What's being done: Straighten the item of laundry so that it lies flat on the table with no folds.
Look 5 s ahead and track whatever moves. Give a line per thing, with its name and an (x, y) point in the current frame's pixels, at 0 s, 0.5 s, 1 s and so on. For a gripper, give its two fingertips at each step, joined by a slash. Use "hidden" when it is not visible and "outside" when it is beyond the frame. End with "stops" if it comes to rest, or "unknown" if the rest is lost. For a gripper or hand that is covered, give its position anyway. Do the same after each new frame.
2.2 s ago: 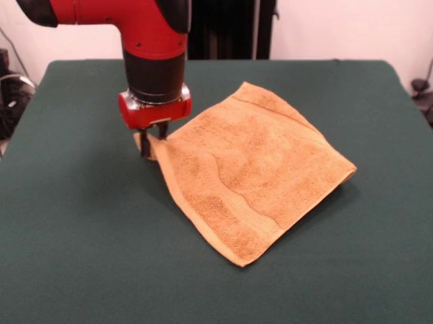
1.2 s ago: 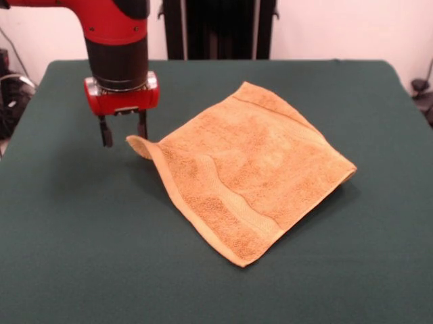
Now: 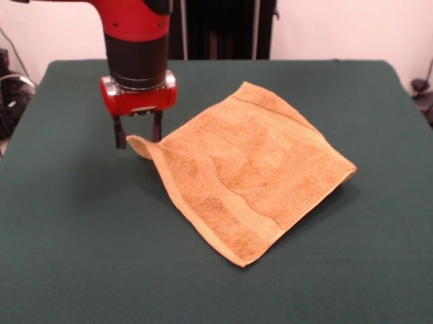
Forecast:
orange towel: (247, 169) (247, 169) (247, 169) (247, 169) (247, 169) (246, 170) (246, 170) (245, 170) (244, 171) (237, 173) (231, 174)
gripper: (156, 143)/(131, 147) (167, 150)/(141, 154) (163, 152)/(137, 156) (157, 151)/(132, 155) (157, 153)/(132, 157) (154, 155)/(136, 157) (143, 155)/(143, 155) (142, 155)/(142, 155) (140, 158)/(140, 158) (130, 170)/(130, 170) (125, 177)/(125, 177)

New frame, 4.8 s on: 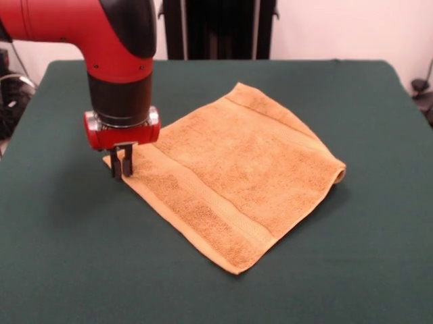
orange towel: (231, 174) (231, 174) (229, 175) (225, 176) (220, 178) (214, 181) (210, 183) (208, 184) (202, 187) (194, 190) (186, 192)
gripper: (126, 175)/(126, 175) (125, 177)/(125, 177) (124, 178)/(124, 178) (119, 179)/(119, 179) (112, 179)/(112, 179) (105, 182)/(105, 182) (98, 185)/(98, 185) (95, 186)/(95, 186) (89, 188)/(89, 188) (77, 189)/(77, 189) (67, 191)/(67, 191)

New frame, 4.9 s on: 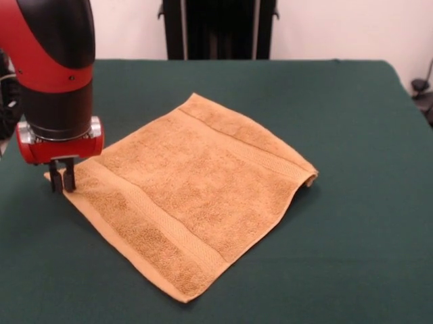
orange towel: (187, 192) (183, 193) (177, 196) (173, 197) (172, 198) (171, 199) (169, 200) (163, 202) (155, 205) (150, 206) (150, 206)
gripper: (69, 191)/(69, 191) (62, 193)/(62, 193) (55, 195)/(55, 195) (49, 197)/(49, 197) (47, 198)/(47, 198) (46, 200)/(46, 200) (46, 207)/(46, 207) (38, 210)/(38, 210) (27, 212)/(27, 212) (20, 214)/(20, 214) (20, 214)/(20, 214)

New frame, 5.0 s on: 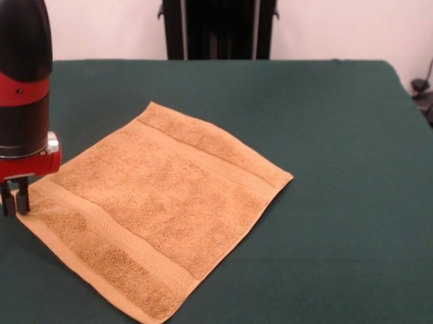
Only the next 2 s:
gripper: (20, 214)/(20, 214) (36, 211)/(3, 217) (37, 211)/(3, 217) (58, 209)/(25, 215) (110, 210)/(80, 215)

